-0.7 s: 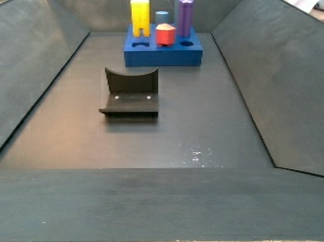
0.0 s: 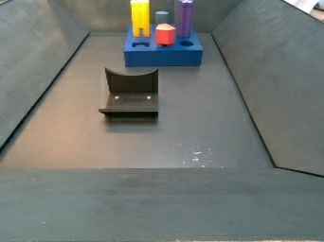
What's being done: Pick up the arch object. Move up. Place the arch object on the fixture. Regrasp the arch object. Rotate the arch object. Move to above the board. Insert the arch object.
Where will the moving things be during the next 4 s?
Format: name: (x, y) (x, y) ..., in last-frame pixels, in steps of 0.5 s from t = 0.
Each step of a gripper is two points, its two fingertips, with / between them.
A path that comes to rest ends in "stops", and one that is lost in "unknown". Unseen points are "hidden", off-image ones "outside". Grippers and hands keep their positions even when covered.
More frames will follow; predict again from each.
yellow-orange arch block: hidden hidden hidden hidden hidden (138, 13) (140, 16) (143, 22) (145, 26)
gripper: outside outside outside outside outside (131, 0)/(145, 1) (126, 16)/(139, 16) (134, 22)/(146, 22) (135, 22)/(148, 22)

